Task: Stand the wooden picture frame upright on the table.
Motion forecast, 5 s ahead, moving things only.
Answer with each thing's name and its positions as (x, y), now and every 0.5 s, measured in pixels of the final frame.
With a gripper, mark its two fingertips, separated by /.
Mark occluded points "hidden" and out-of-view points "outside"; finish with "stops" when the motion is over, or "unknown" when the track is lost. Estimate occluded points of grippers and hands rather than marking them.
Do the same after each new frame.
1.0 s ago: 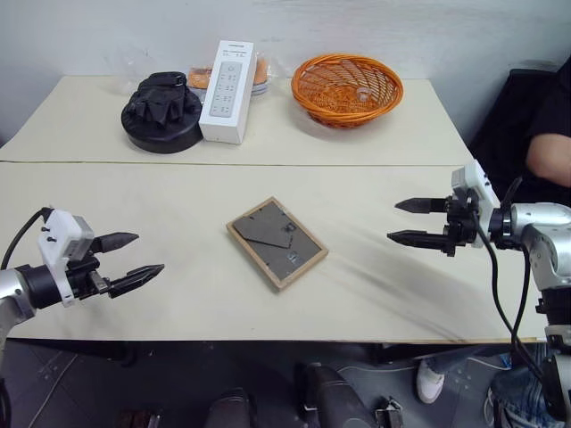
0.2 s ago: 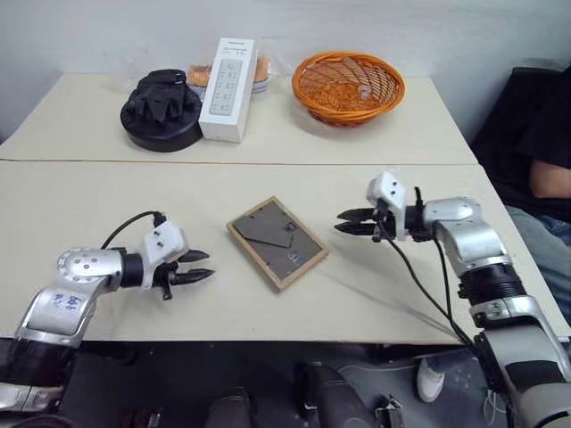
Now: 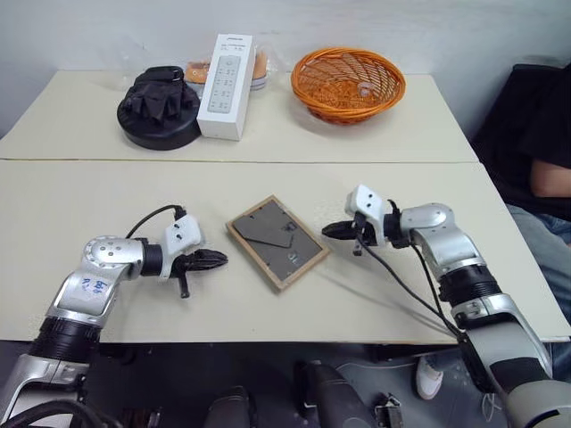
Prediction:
wooden picture frame: (277, 243) (279, 239) (283, 239) (285, 231) (275, 221) (287, 223) (287, 216) (288, 204) (285, 193) (281, 182) (272, 205)
left gripper: (227, 258)/(227, 260) (246, 229)/(247, 233) (251, 248)/(254, 246) (283, 253)/(288, 250) (267, 247)/(271, 243) (274, 249)/(279, 245) (274, 243)/(279, 240) (269, 232)/(276, 231) (232, 217)/(246, 231) (194, 203)/(217, 231) (189, 197)/(211, 231)
right gripper: (322, 230)/(321, 233) (311, 251)/(311, 253) (315, 248)/(315, 251) (312, 248)/(312, 251) (333, 211)/(327, 233) (285, 193)/(277, 228) (315, 188)/(309, 225) (316, 185)/(313, 218) (302, 190)/(297, 214) (287, 196)/(281, 210) (308, 216)/(301, 235)

